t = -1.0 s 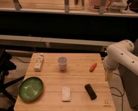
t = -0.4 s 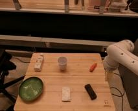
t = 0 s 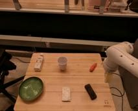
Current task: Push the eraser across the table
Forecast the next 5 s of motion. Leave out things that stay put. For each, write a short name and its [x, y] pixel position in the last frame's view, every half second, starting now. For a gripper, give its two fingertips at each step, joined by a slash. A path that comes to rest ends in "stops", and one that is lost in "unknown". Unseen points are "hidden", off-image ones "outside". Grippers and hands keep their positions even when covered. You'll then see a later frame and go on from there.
robot's right gripper: [107, 84]/[103, 68] [106, 86]/[102, 70] [106, 90]/[102, 73] [106, 92]/[101, 75] [106, 95]/[100, 78] [106, 97]/[100, 80] [106, 98]/[99, 82] [106, 100]/[100, 83] [103, 96]/[101, 90] [102, 93]/[102, 92] [100, 93]/[100, 92]

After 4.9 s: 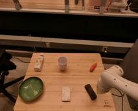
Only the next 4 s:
black eraser: [91, 92] [91, 92] [91, 92] [90, 92] [90, 91] [89, 91] [87, 91] [86, 90] [83, 90]
robot's right gripper: [100, 93]/[99, 92] [97, 93]/[96, 92] [97, 94]/[97, 93] [94, 93]/[94, 92] [92, 92]/[92, 91] [92, 92]/[91, 91] [90, 91]/[90, 90] [89, 91]/[89, 90] [86, 90]/[85, 89]

